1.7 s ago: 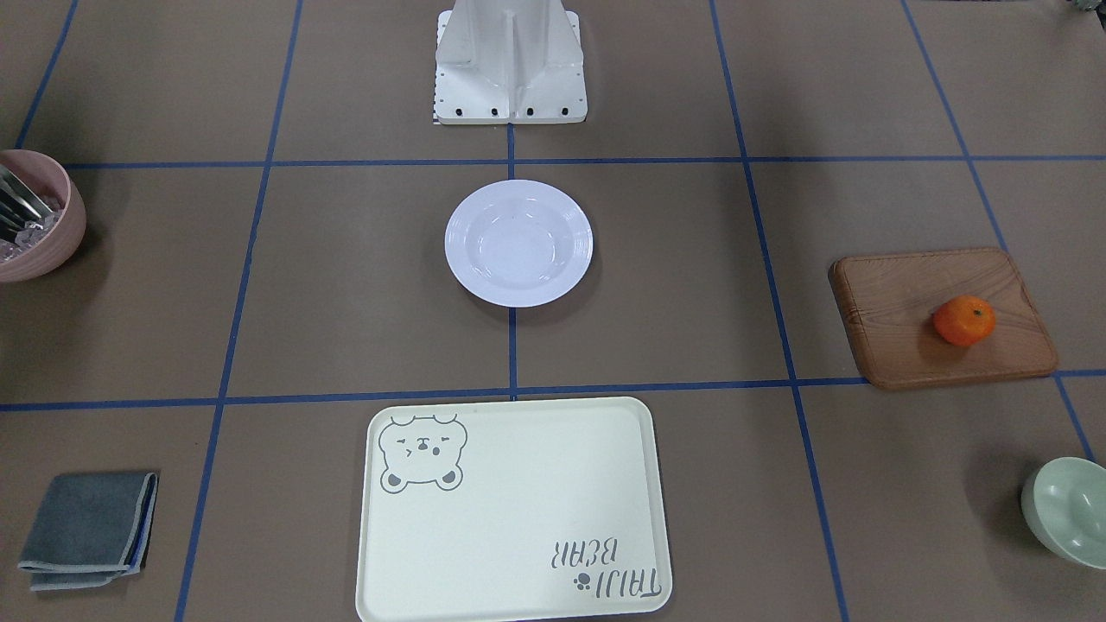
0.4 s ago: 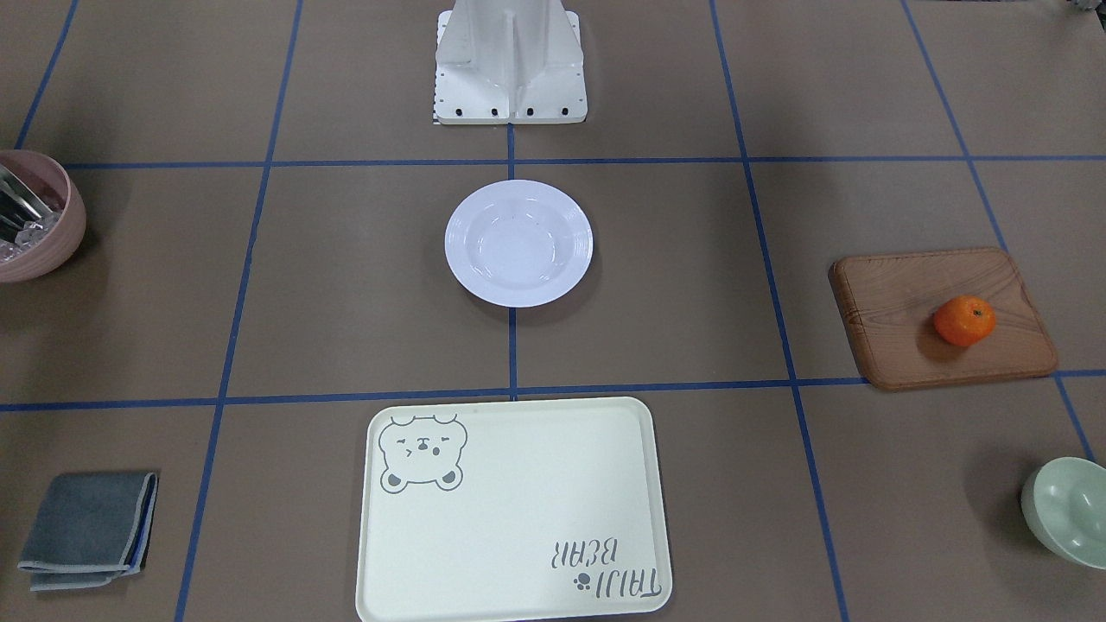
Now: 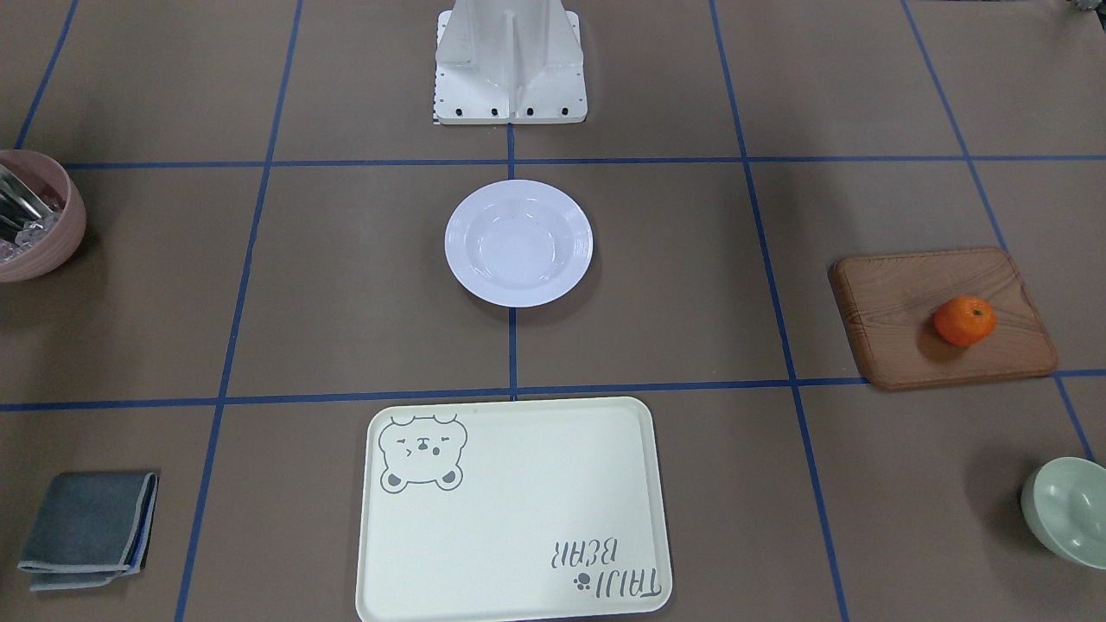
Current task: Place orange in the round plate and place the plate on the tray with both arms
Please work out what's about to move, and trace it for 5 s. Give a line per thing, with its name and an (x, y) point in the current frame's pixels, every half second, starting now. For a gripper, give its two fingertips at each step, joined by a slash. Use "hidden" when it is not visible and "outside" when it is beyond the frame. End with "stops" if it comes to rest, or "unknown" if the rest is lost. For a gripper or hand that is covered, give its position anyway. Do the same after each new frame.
orange: (964, 320) (964, 320) (964, 320) (964, 320) (966, 320) (955, 318) (877, 306) (746, 286) (618, 255) (530, 236) (513, 238)
robot's left gripper: outside outside/(1090, 255) (1057, 297)/(989, 283) (1021, 320)/(958, 308) (1002, 329)/(942, 317) (983, 332)/(934, 322) (944, 324)/(895, 313) (769, 291)/(717, 290) (610, 248)/(562, 252) (548, 239)/(503, 244) (539, 241)/(486, 245)
robot's right gripper: outside outside (53, 267)/outside (77, 270)/(1, 290) (80, 271)/(3, 291) (82, 272)/(5, 292) (86, 274)/(10, 294) (109, 276)/(37, 294) (186, 287)/(120, 299) (232, 288)/(169, 298) (244, 284)/(181, 295)

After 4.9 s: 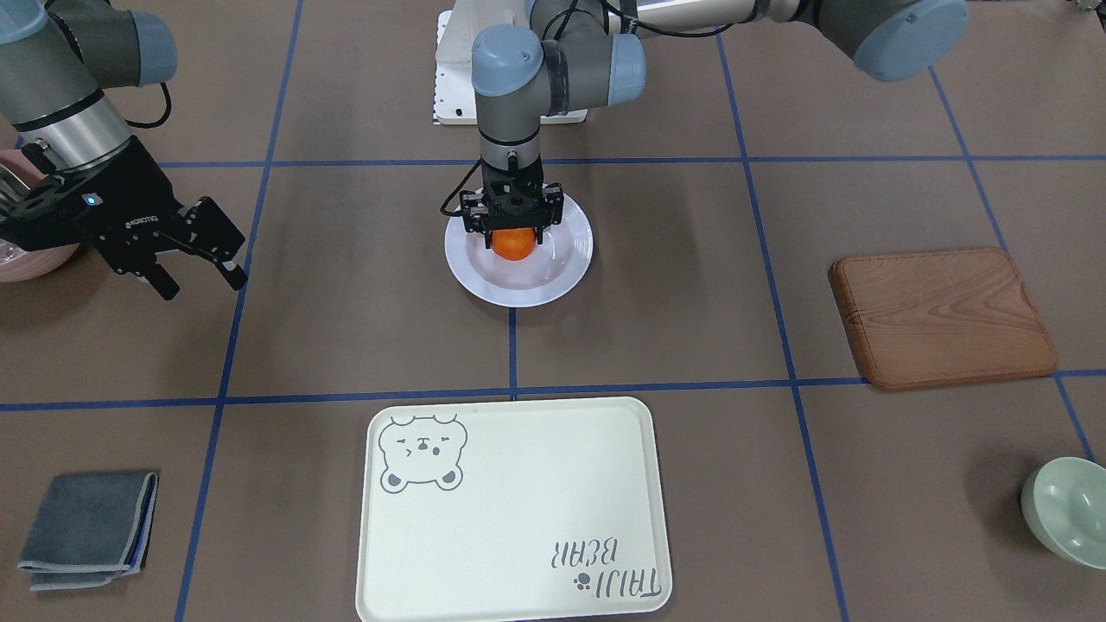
robot's left gripper: (538, 243)/(492, 247) (569, 234)/(507, 235) (778, 255)/(703, 248) (972, 273)/(889, 267) outside/(1042, 278) outside outside outside outside stops
robot's right gripper: (241, 286)/(178, 296) (267, 274)/(209, 284) (325, 245)/(275, 254) (345, 232)/(298, 242) (354, 231)/(306, 241) (358, 233)/(314, 239) (415, 208)/(379, 213) (459, 204)/(435, 207) (468, 201)/(443, 204) (476, 204)/(458, 207) (479, 209)/(464, 211)

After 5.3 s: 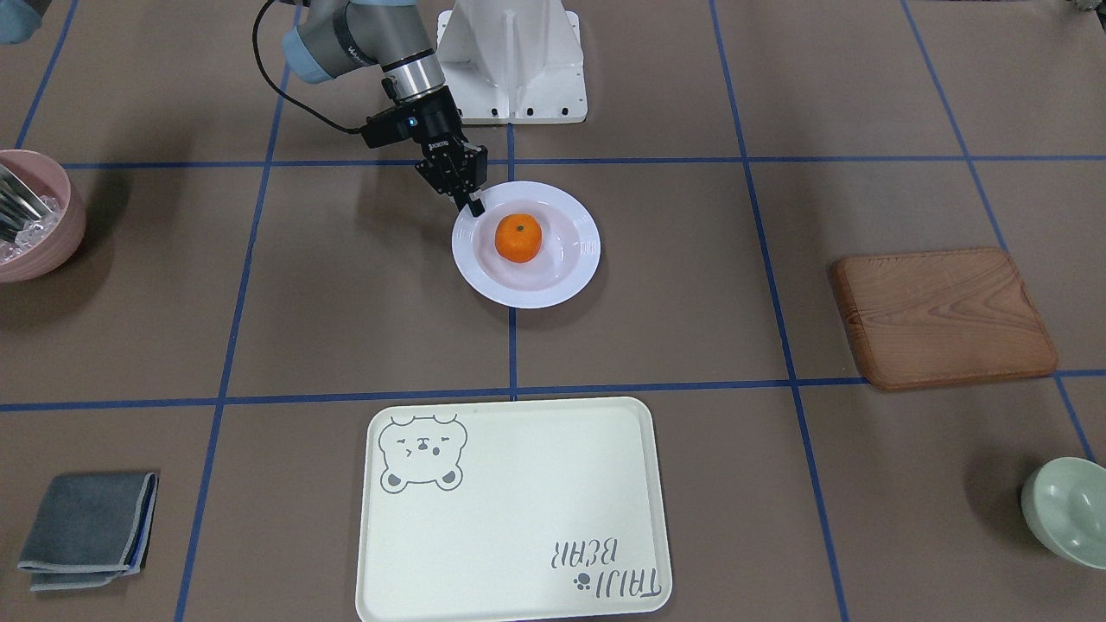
orange: (518, 238) (545, 259) (561, 276) (569, 291) (559, 390) (547, 496) (540, 532) (537, 535) (535, 523) stops
white round plate: (525, 244) (533, 251) (539, 262) (544, 276) (536, 371) (527, 474) (522, 510) (521, 514) (522, 505) stops
robot's right gripper: (479, 216)/(470, 217) (483, 219)/(480, 220) (487, 220)/(486, 220) (484, 234)/(483, 234) (479, 313)/(478, 313) (471, 423)/(470, 423) (471, 467)/(471, 465) (485, 451)/(482, 447) (498, 422)/(457, 411) (449, 428)/(386, 422) (281, 436)/(195, 445)

